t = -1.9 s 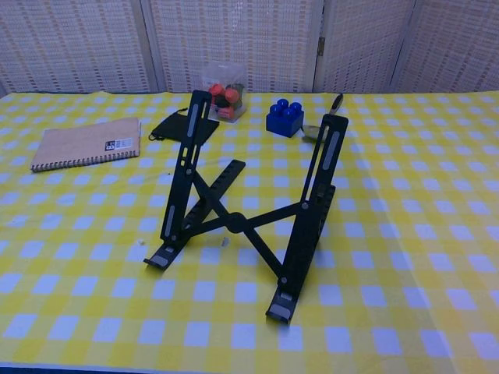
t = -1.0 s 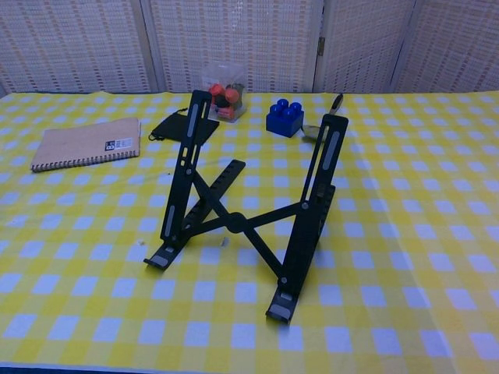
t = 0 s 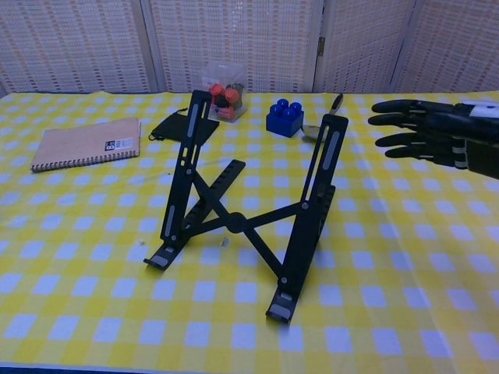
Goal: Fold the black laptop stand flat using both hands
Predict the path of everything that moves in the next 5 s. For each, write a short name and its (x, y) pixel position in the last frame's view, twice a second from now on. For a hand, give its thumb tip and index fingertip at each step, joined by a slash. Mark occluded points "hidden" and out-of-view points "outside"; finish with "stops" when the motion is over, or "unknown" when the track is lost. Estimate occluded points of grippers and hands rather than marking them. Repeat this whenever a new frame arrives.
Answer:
black laptop stand: (246, 209) (246, 209) (236, 211) (227, 218) (224, 221) (224, 223) stops
right robot hand: (425, 121)/(372, 108) (358, 100)/(310, 114) (321, 75)/(252, 99) (305, 95)/(217, 117) (296, 114)/(205, 130) (319, 112)/(229, 124) (342, 136)/(264, 150) (335, 164)/(268, 187) (330, 184)/(264, 210) (347, 169)/(276, 181) (400, 69)/(314, 76)

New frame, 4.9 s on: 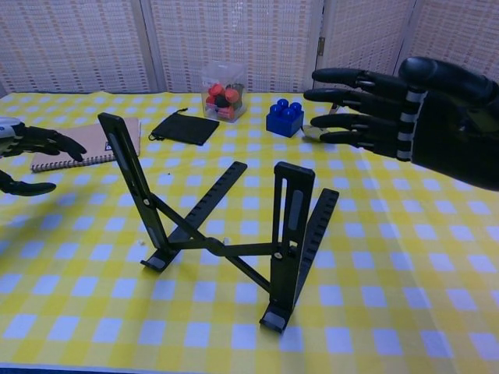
black laptop stand: (225, 226) (225, 226) (225, 226) (225, 226) (226, 226) (226, 227) (221, 226) (193, 221) (173, 216) stops
left robot hand: (55, 186)/(85, 152) (118, 218)/(148, 185) (141, 226)/(169, 195) (158, 232)/(182, 204) (157, 233)/(178, 208) (157, 233)/(177, 213) (152, 233)/(170, 218) (126, 233)/(143, 220) (106, 234)/(124, 222) stops
right robot hand: (400, 69)/(313, 75) (402, 73)/(322, 82) (405, 83)/(326, 90) (408, 90)/(330, 97) (411, 90)/(332, 97) (411, 91)/(333, 98) (412, 92)/(333, 98) (415, 91)/(335, 97) (418, 90)/(337, 97) (420, 90)/(338, 97) (422, 91)/(339, 97)

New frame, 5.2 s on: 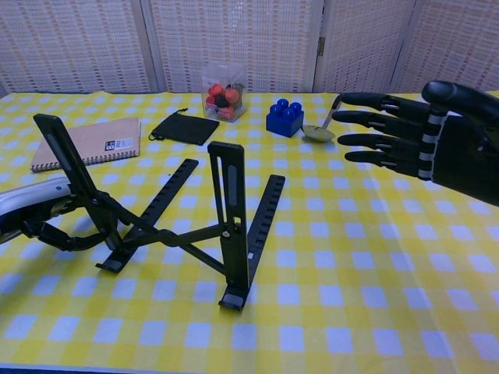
black laptop stand: (176, 216) (172, 219) (173, 217) (173, 217) (176, 214) (190, 209) (198, 226) (198, 226) (198, 226) (202, 228) (217, 233)
left robot hand: (108, 235)/(128, 224) (103, 238)/(122, 231) (83, 229)/(113, 185) (39, 200)/(61, 151) (24, 183)/(47, 133) (27, 178)/(55, 132) (52, 168)/(87, 120) (93, 182)/(135, 127) (119, 199)/(163, 138) (140, 211)/(186, 147) (150, 213)/(199, 146)
right robot hand: (423, 91)/(340, 97) (422, 93)/(340, 99) (388, 160)/(326, 124) (283, 213)/(247, 145) (212, 201)/(197, 128) (251, 154)/(240, 85) (330, 107)/(324, 39) (310, 180)/(280, 136) (274, 249)/(264, 234) (271, 242)/(261, 227) (280, 231)/(271, 217)

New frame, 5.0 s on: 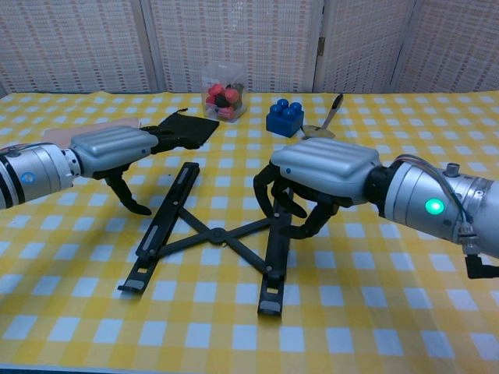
black laptop stand: (217, 233) (217, 233) (217, 234) (219, 235) (218, 233) (211, 233) (207, 236) (207, 236) (207, 236) (202, 235) (208, 235)
left robot hand: (150, 213)/(199, 146) (157, 201)/(200, 139) (163, 204)/(203, 142) (165, 205)/(207, 143) (167, 209)/(212, 146) (175, 214)/(221, 150) (159, 197)/(197, 129) (133, 189)/(169, 122) (127, 187)/(160, 117) (123, 187)/(155, 117) (116, 185)/(148, 115)
right robot hand: (280, 231)/(271, 217) (293, 245)/(282, 231) (298, 254)/(285, 238) (292, 254)/(280, 241) (278, 252)/(266, 237) (249, 249)/(236, 241) (241, 248)/(206, 219) (238, 264)/(160, 230) (241, 269)/(164, 245) (232, 270)/(154, 251) (220, 263)/(167, 251)

